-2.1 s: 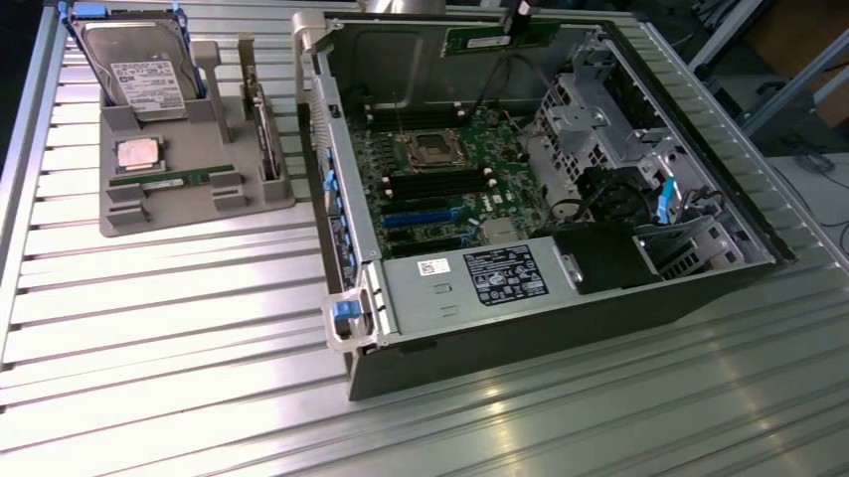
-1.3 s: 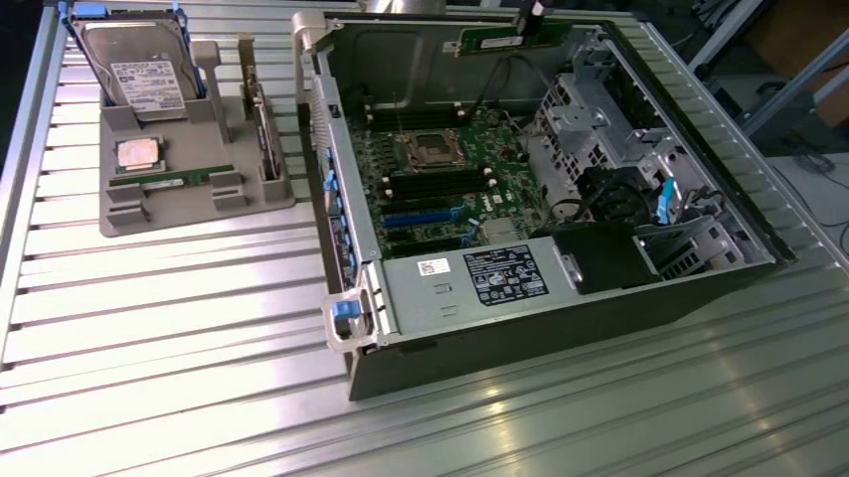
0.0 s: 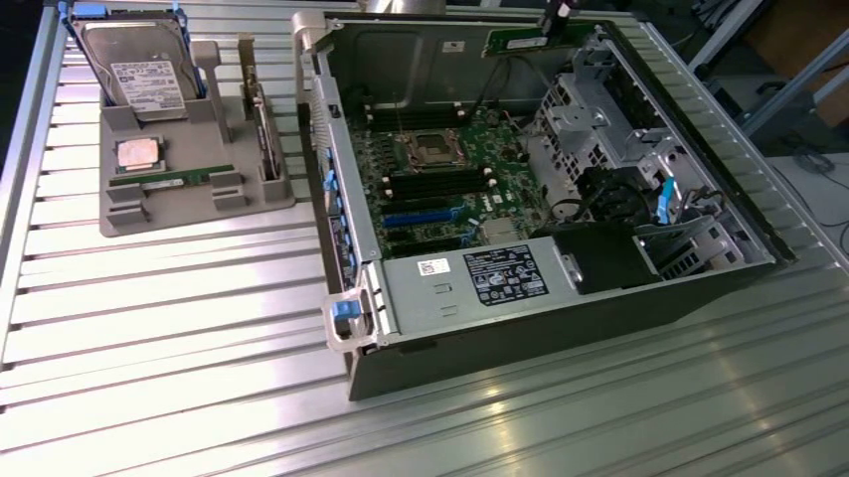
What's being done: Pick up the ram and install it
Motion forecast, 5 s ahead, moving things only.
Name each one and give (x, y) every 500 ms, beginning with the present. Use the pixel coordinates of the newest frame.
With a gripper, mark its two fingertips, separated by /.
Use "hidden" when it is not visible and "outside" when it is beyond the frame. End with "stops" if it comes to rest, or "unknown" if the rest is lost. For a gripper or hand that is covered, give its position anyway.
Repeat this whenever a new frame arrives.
green RAM stick: (539, 40) (544, 41) (546, 41) (545, 43) (545, 44) (544, 44) (540, 48) (535, 51) (531, 55) (527, 60) (523, 65)
black robot gripper: (552, 36)/(550, 28) (558, 37)/(556, 29) (561, 37)/(560, 30) (560, 39)/(559, 31) (560, 40)/(558, 32) (559, 42)/(557, 33) (554, 46)/(552, 36) (548, 49)/(547, 40) (544, 54)/(542, 44) (540, 58)/(539, 50) (536, 63)/(535, 55)

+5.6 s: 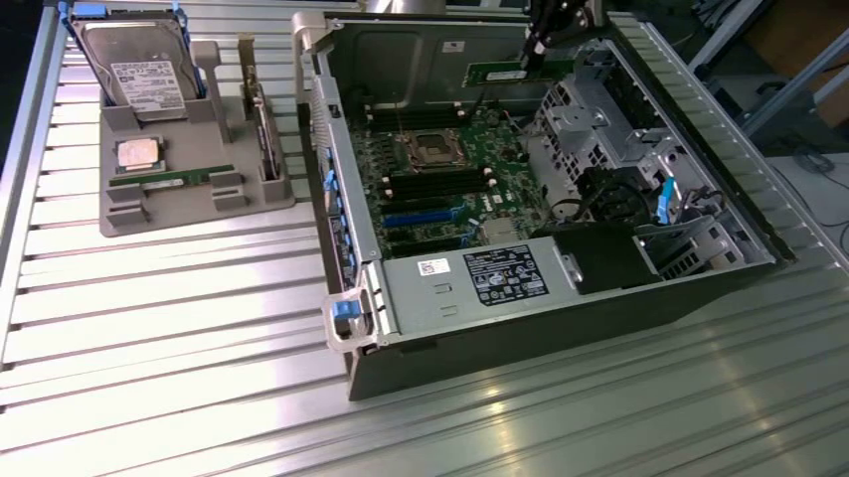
green RAM stick: (519, 72) (509, 77) (503, 81) (499, 87) (495, 92) (492, 96) (489, 101) (486, 105) (484, 108) (483, 112) (481, 117)
black robot gripper: (532, 69)/(531, 61) (523, 75)/(521, 66) (516, 80)/(515, 70) (511, 84)/(510, 76) (507, 89)/(506, 81) (504, 93)/(503, 85) (501, 98)/(499, 90) (498, 102)/(497, 94) (496, 105)/(494, 97) (494, 108)/(493, 100) (492, 113)/(490, 105)

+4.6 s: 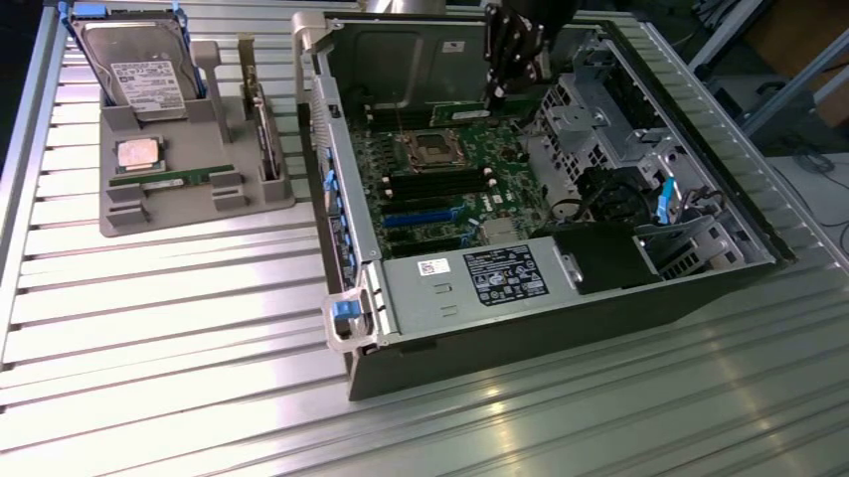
green RAM stick: (483, 113) (480, 118) (477, 123) (473, 129) (468, 135) (464, 141) (460, 147) (458, 153) (457, 159) (454, 165) (450, 170)
black robot gripper: (494, 109)/(492, 101) (491, 114)/(490, 107) (488, 120)/(486, 112) (483, 126)/(482, 118) (479, 132)/(478, 124) (474, 138)/(473, 130) (471, 144)/(469, 136) (468, 150)/(467, 142) (466, 157)/(465, 149) (463, 162)/(462, 154) (460, 168)/(459, 160)

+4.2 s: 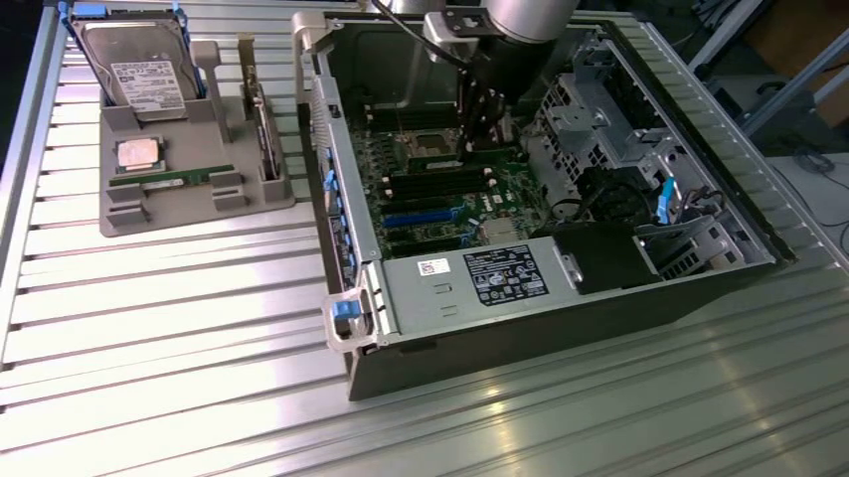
green RAM stick: (456, 162) (452, 167) (449, 173) (445, 178) (443, 180) stops
black robot gripper: (466, 159)/(464, 151) (462, 164)/(461, 157) (459, 170)/(457, 162) (455, 175)/(454, 167) (454, 178)/(452, 170) stops

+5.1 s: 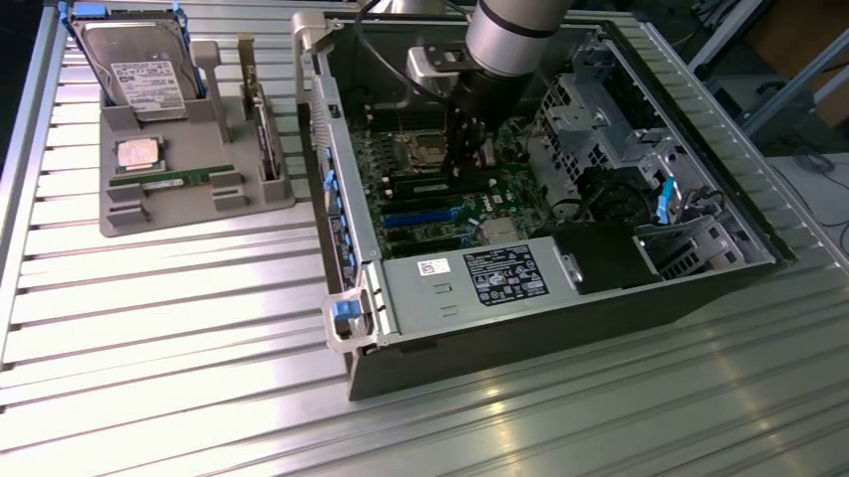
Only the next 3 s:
black robot gripper: (454, 184)/(451, 170) (473, 177)/(470, 161) (493, 169)/(488, 152) (512, 162)/(507, 144) (524, 154)/(519, 136) (534, 146)/(529, 129) (540, 142)/(535, 125)

